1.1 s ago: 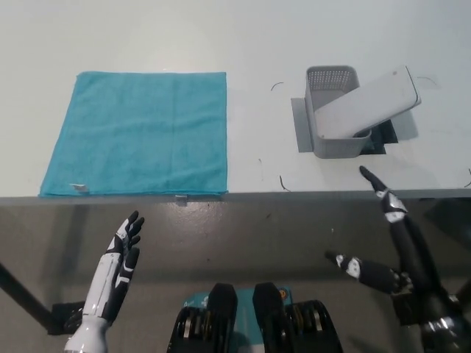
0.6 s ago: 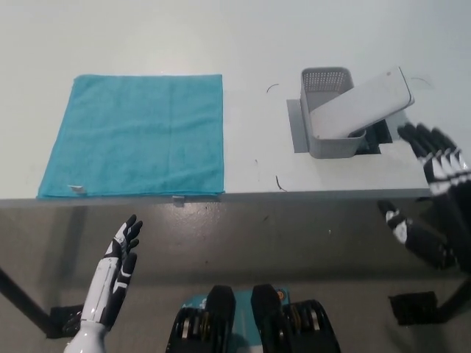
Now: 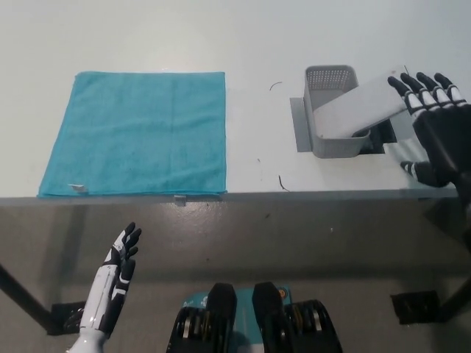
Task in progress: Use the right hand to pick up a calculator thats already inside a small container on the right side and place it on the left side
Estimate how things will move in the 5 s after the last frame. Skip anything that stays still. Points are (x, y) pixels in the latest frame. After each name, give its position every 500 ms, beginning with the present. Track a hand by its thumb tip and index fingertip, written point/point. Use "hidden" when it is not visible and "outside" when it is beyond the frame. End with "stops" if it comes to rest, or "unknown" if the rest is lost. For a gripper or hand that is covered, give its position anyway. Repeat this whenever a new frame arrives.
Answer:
white calculator: (365, 104) (365, 104) (365, 104) (365, 104) (368, 103) (371, 93) (353, 66) (327, 35) (219, 80) (164, 105) (156, 125)
left robot hand: (132, 260)/(133, 224) (129, 264)/(132, 227) (129, 266)/(132, 228) (129, 269)/(132, 232) (130, 270)/(132, 234) (130, 269)/(132, 233) (130, 267)/(133, 231) (130, 265)/(134, 228) (130, 266)/(134, 230) (130, 272)/(132, 236) (134, 281)/(136, 244)
right robot hand: (402, 164)/(389, 79) (411, 149)/(391, 71) (398, 138)/(372, 65) (381, 129)/(360, 72) (378, 123)/(366, 78) (381, 109)/(372, 69) (364, 85)/(356, 44) (340, 59)/(333, 15) (231, 98)/(219, 56) (178, 120)/(164, 80) (166, 137)/(157, 96)

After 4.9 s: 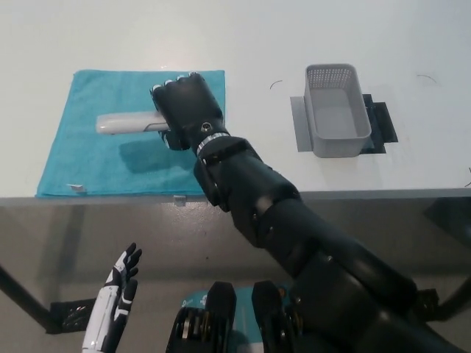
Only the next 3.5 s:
white calculator: (151, 121) (177, 140) (186, 138) (179, 123) (169, 113) stops
left robot hand: (133, 280)/(135, 243) (138, 284)/(140, 247) (139, 284)/(140, 247) (138, 284)/(139, 247) (138, 285)/(139, 249) (138, 286)/(139, 252) (140, 281)/(141, 248) (143, 252)/(144, 217)
right robot hand: (162, 134)/(153, 96) (183, 151)/(171, 96) (198, 144)/(185, 81) (186, 118)/(169, 51) (159, 113)/(146, 32) (222, 175)/(217, 89) (284, 236)/(299, 144) (330, 252)/(374, 149)

